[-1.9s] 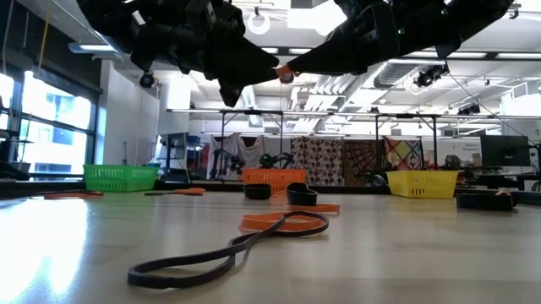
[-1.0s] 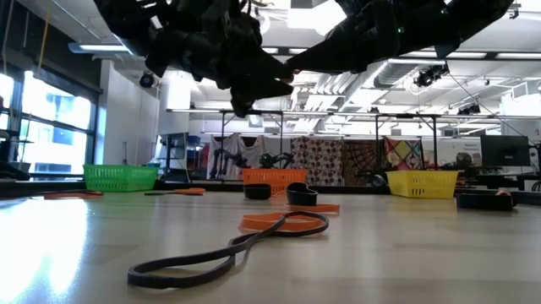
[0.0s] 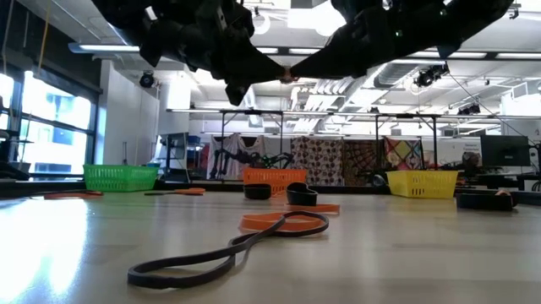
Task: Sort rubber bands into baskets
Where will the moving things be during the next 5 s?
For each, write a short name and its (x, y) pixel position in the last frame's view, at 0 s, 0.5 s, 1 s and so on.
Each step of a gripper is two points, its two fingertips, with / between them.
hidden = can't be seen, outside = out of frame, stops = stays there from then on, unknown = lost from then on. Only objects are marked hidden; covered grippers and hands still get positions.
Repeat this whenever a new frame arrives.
small orange rubber band: (288, 77) (284, 99) (229, 108) (161, 134) (133, 155) hidden hidden hidden hidden hidden hidden
robot's left gripper: (283, 74)/(283, 73) (273, 98)/(273, 98) (223, 106)/(223, 106) (154, 130)/(154, 130) (126, 149)/(126, 149) (123, 157)/(123, 157) (112, 174)/(112, 174) (114, 173)/(115, 175) (113, 154)/(115, 159) (157, 114)/(162, 116) (175, 111)/(177, 110)
robot's right gripper: (291, 73)/(290, 74) (291, 78)/(292, 80) (299, 96)/(299, 96) (299, 97)/(299, 97) (298, 99)/(298, 99) (299, 101)/(299, 101) stops

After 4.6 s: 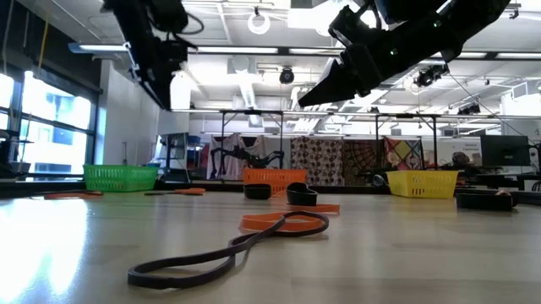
orange rubber band: (73, 195) (73, 195) (73, 195) (73, 195) (73, 195) (73, 195) (73, 195) (71, 194) (64, 192) (61, 187) (66, 179)
thin black rubber band: (52, 194) (52, 194) (52, 194) (52, 194) (52, 194) (52, 194) (52, 194) (52, 194) (46, 192) (46, 186) (54, 178)
robot's left gripper: (165, 108)/(168, 109) (174, 116)/(175, 114) (148, 122)/(146, 118) (75, 140)/(71, 138) (41, 164)/(40, 164) (39, 176)/(36, 182) (45, 185)/(45, 191) (41, 192)/(41, 196) (27, 193)/(26, 193) (37, 178)/(37, 178) (50, 167)/(49, 167)

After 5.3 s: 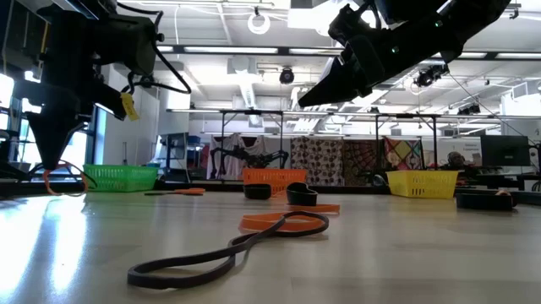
orange rubber band: (66, 180) (66, 195) stops
thin black rubber band: (52, 179) (48, 195) (46, 197) (46, 197) (46, 197) (46, 197) (45, 196) stops
robot's left gripper: (50, 167)/(50, 167) (52, 167)/(50, 167) (45, 170)/(42, 170) (21, 190)/(11, 193) (35, 190)/(29, 194) (37, 194)/(28, 199) (24, 194)/(11, 199) (15, 195)/outside (29, 186)/(16, 188) (24, 195)/(11, 197) (28, 200)/(14, 203)

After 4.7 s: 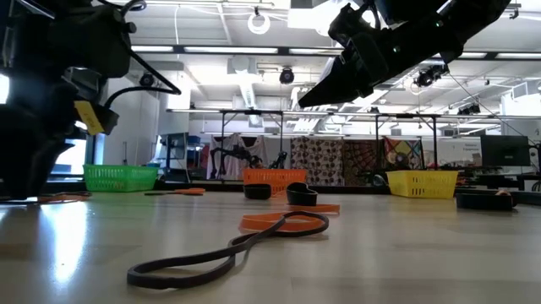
orange rubber band: (63, 198) (63, 198) (63, 198) (63, 198) (66, 198) (77, 195) (104, 187) (131, 180) (163, 166) (177, 160) (180, 158)
thin black rubber band: (42, 198) (42, 198) (42, 198) (42, 198) (44, 198) (57, 195) (86, 189) (114, 183) (145, 174) (155, 169) (159, 168)
robot's left gripper: (34, 194)/(21, 197) (24, 201)/(11, 205) (61, 169)/(60, 169) (68, 167)/(66, 168) (49, 196)/(49, 199) (49, 199)/(48, 199) (68, 183)/(68, 183) (115, 173)/(115, 173) (155, 149)/(155, 149) (168, 139)/(168, 139) (172, 136)/(172, 136)
robot's right gripper: (300, 104)/(300, 104) (300, 104)/(300, 104) (300, 104)/(300, 104) (300, 103)/(300, 103) (300, 103)/(300, 103) (300, 103)/(300, 103) (300, 103)/(300, 103) (266, 102)/(266, 104) (227, 121)/(229, 123) (205, 142)/(207, 141) (210, 151)/(210, 151)

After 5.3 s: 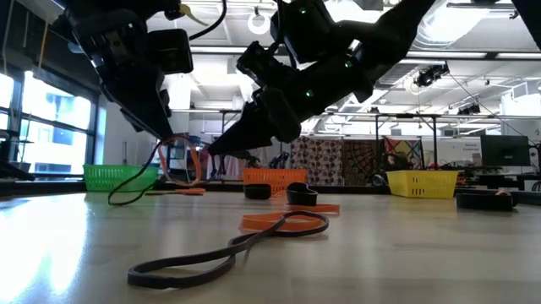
orange rubber band: (180, 161) (185, 198) (189, 188) (193, 195) (196, 202) stops
thin black rubber band: (157, 171) (161, 185) (183, 165) (198, 151) (213, 136) (242, 136) (263, 144) (275, 159) (277, 168) stops
robot's left gripper: (170, 139)/(168, 137) (176, 143)/(173, 138) (199, 103)/(197, 98) (189, 87)/(187, 82) (189, 79)/(187, 75) (183, 91)/(183, 91) (184, 91)/(184, 91) (184, 91)/(184, 91) (184, 91)/(184, 91) (185, 91)/(185, 91) (195, 96)/(195, 96)
robot's right gripper: (210, 151)/(210, 151) (208, 143)/(208, 143) (209, 126)/(209, 126) (204, 108)/(204, 108) (219, 110)/(219, 110) (243, 111)/(243, 111) (270, 119)/(270, 119) (280, 142)/(280, 142) (282, 156)/(282, 156) (288, 156)/(288, 156) (291, 153)/(291, 153)

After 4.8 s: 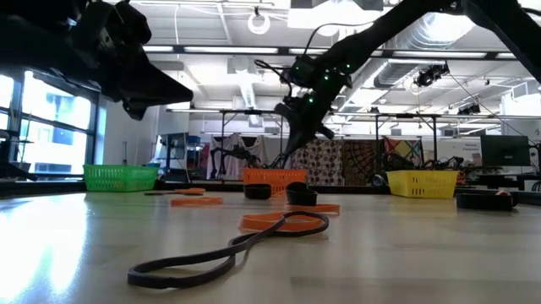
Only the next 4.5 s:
robot's right gripper: (289, 153)/(289, 153) (278, 164)/(278, 164) (276, 179)/(280, 180) (268, 154)/(273, 154) (250, 145)/(250, 145) (235, 138)/(235, 138) (242, 147)/(242, 147) (287, 116)/(287, 116) (381, 86)/(381, 86) outside

